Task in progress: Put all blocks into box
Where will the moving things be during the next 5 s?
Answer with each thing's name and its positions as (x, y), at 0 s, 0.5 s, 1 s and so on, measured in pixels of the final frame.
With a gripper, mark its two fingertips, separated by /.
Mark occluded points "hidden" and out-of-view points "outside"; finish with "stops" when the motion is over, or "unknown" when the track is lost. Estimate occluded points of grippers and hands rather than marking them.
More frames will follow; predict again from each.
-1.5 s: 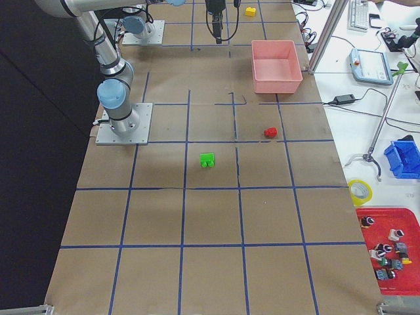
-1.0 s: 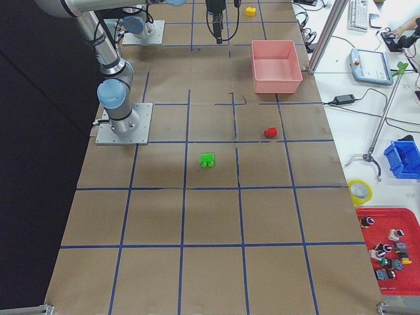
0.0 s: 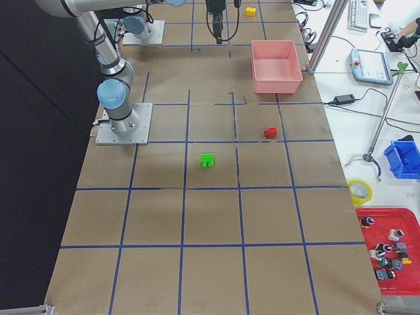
robot's left gripper: outside outside outside outside outside outside/(219, 5) (215, 3)/(220, 9) (217, 8)/(221, 14) (217, 10)/(221, 16) stops
robot's right gripper: (221, 32)/(220, 45) (222, 32)/(220, 45) (220, 33)/(218, 46) (218, 38)/(217, 50) (217, 47)/(220, 60) (208, 63)/(210, 77) (202, 87)/(206, 104) (211, 116)/(215, 133) (206, 138)/(206, 155) (205, 147)/(204, 163) (207, 152)/(206, 168)

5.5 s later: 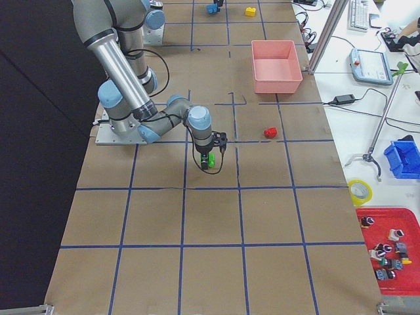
green block: (207, 159) (207, 159) (208, 159) (208, 159) (212, 155) (224, 145) (238, 121) (254, 91) (269, 61) (275, 56) (273, 68)
blue block: (213, 9) hidden hidden hidden (272, 27) (273, 52) (274, 62) stops
robot's left gripper: (216, 12)/(219, 16) outside/(228, 0) outside (266, 4)/(268, 9) (278, 32)/(281, 37) (279, 50)/(281, 55) (281, 33)/(285, 41) (278, 6)/(283, 13) outside outside outside
robot's right gripper: (206, 153)/(205, 170) (207, 153)/(206, 169) (206, 154)/(206, 170) (205, 157)/(205, 169) (206, 154)/(207, 165) (217, 146)/(219, 157) (240, 121)/(245, 130) (258, 85)/(265, 93) (272, 54)/(279, 62) (274, 46)/(278, 54) (276, 43)/(283, 54)

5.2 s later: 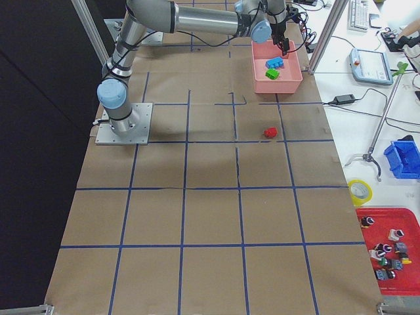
red block: (270, 133) (270, 133) (270, 133) (270, 133) (270, 133) (270, 133) (270, 133) (267, 126) (264, 119) (261, 111) (262, 105)
yellow block: hidden hidden (250, 12) (250, 12) (251, 10) hidden hidden hidden hidden (281, 48) hidden
robot's left gripper: (259, 0)/(256, 6) (256, 14)/(254, 19) (252, 16)/(250, 20) (252, 16)/(249, 20) (252, 14)/(250, 17) (253, 6)/(251, 10) outside (268, 3)/(270, 8) (274, 29)/(278, 33) (277, 45)/(281, 50) (278, 38)/(284, 46)
robot's right gripper: (276, 47)/(284, 57) (268, 78)/(274, 90) (264, 108)/(269, 122) (263, 120)/(268, 134) (263, 125)/(267, 138) (265, 126)/(269, 138) (268, 128)/(272, 138) (269, 130)/(271, 136) (268, 124)/(270, 129) (262, 111)/(263, 117) (262, 104)/(264, 110)

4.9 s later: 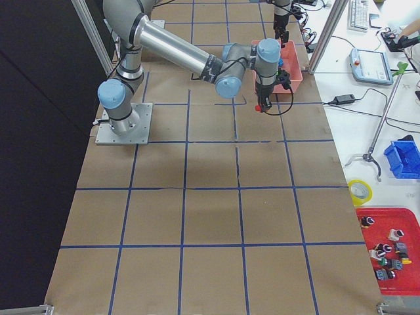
red block: (261, 108) (264, 90) (268, 69) (270, 59) (268, 77) hidden hidden hidden hidden hidden hidden
robot's left gripper: (278, 42)/(283, 50) (273, 15)/(278, 24) outside/(251, 1) outside stops
robot's right gripper: (261, 106)/(263, 112) (266, 89)/(268, 94) (267, 64)/(267, 70) (273, 53)/(273, 58) (274, 49)/(274, 59) (273, 46)/(272, 59) (255, 40)/(257, 52) (224, 35)/(226, 47) (211, 41)/(213, 53) (209, 44)/(211, 56) (209, 45)/(210, 57)

